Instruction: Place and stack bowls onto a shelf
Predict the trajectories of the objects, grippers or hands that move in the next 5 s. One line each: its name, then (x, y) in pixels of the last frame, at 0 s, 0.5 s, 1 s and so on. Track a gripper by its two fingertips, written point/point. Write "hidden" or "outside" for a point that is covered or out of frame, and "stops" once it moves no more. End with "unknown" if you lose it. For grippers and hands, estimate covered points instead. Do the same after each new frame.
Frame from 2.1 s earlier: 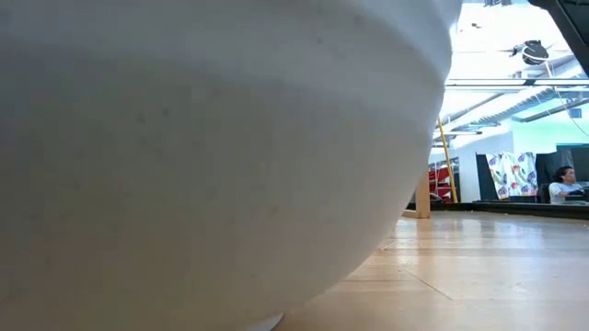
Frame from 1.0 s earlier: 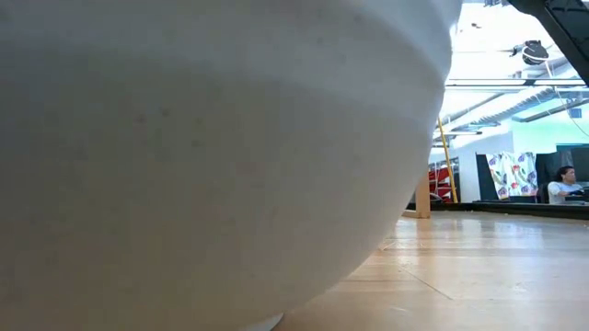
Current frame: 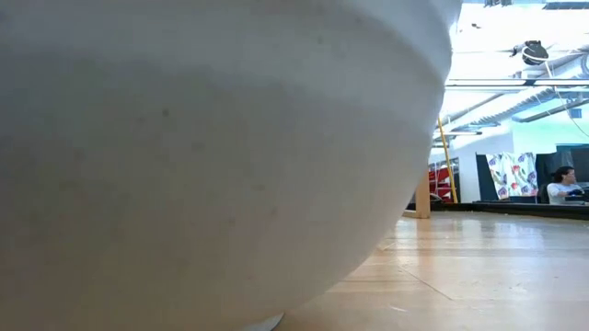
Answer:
white ribbed bowl: (156, 115) (156, 115) (156, 115) (156, 115) (156, 115) (156, 115) (156, 115) (156, 115) (153, 115) (156, 118) (198, 103)
robot's left gripper: outside outside outside outside outside (241, 23)/outside (249, 65)/(259, 46) (237, 75)/(246, 57) (234, 118)/(242, 105) (231, 156)/(240, 147) (253, 150)/(254, 150)

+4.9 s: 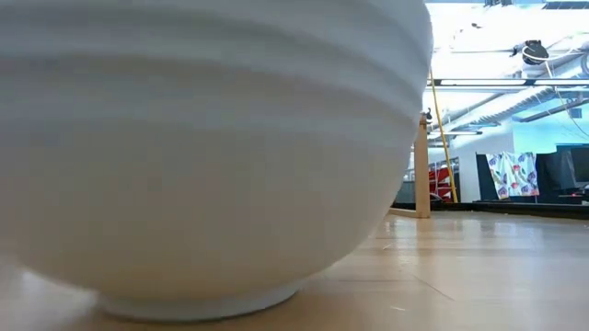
white ribbed bowl: (189, 129) (237, 2) (230, 4) (231, 22) (245, 59) (256, 89) stops
robot's left gripper: (249, 158)/(251, 157) (242, 16)/(243, 15) outside (228, 39)/(228, 38) (247, 81)/(247, 81) (252, 94)/(253, 93) (258, 92)/(260, 91) (255, 79)/(257, 78) (256, 83)/(258, 82) (258, 90)/(260, 89) (259, 90)/(260, 89)

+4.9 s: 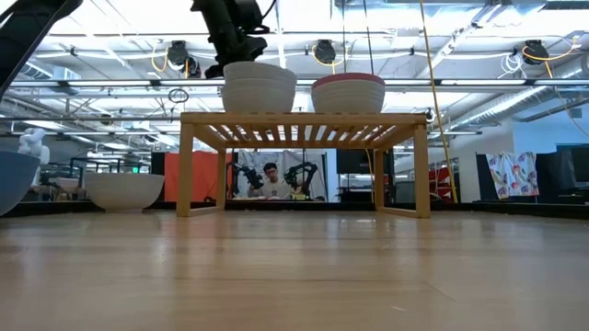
robot's left gripper: (259, 90)/(259, 89) (260, 89)/(264, 87) (258, 70)/(262, 67) (262, 62)/(262, 62) (266, 62)/(266, 62) (267, 71)/(267, 71) (263, 74)/(263, 74) (260, 86)/(260, 86) (261, 62)/(261, 62) outside outside

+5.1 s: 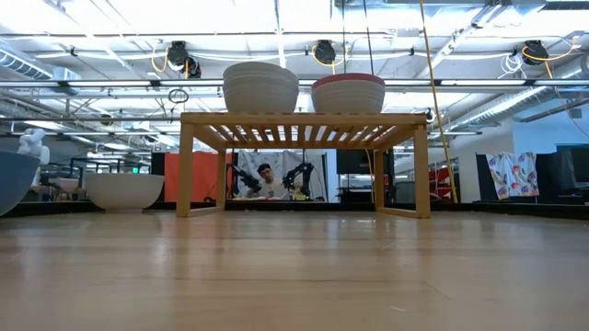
dark green bowl: hidden hidden hidden hidden hidden hidden hidden hidden hidden (526, 9) (388, 1)
robot's right gripper: outside outside outside outside outside outside outside outside outside (497, 20)/(497, 20) outside

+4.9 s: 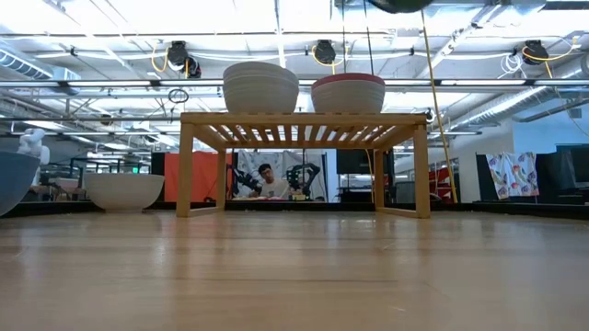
dark green bowl: (399, 1) (351, 1) (334, 11) (343, 43) (352, 75) (350, 84) stops
robot's left gripper: outside outside outside outside outside outside outside outside outside (353, 8)/(353, 8) (360, 44)/(361, 44)
robot's right gripper: outside outside (344, 22)/(344, 22) (355, 64)/(355, 64) (363, 90)/(363, 90) (361, 96)/(362, 96) (360, 79)/(362, 83) (372, 32)/(372, 37) outside outside outside

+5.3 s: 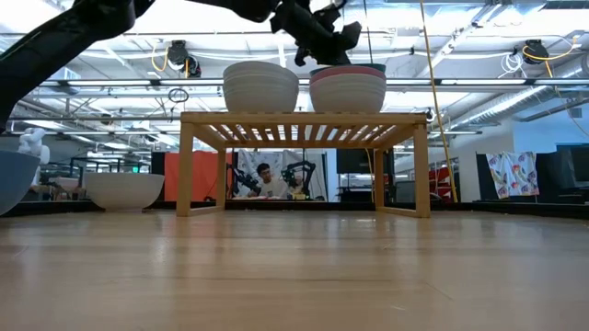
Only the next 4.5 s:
robot's left gripper: (354, 57)/(354, 57) (353, 71)/(353, 71) (353, 74)/(353, 74) (352, 77)/(352, 76) (354, 75)/(354, 75) outside outside outside outside (55, 2)/outside

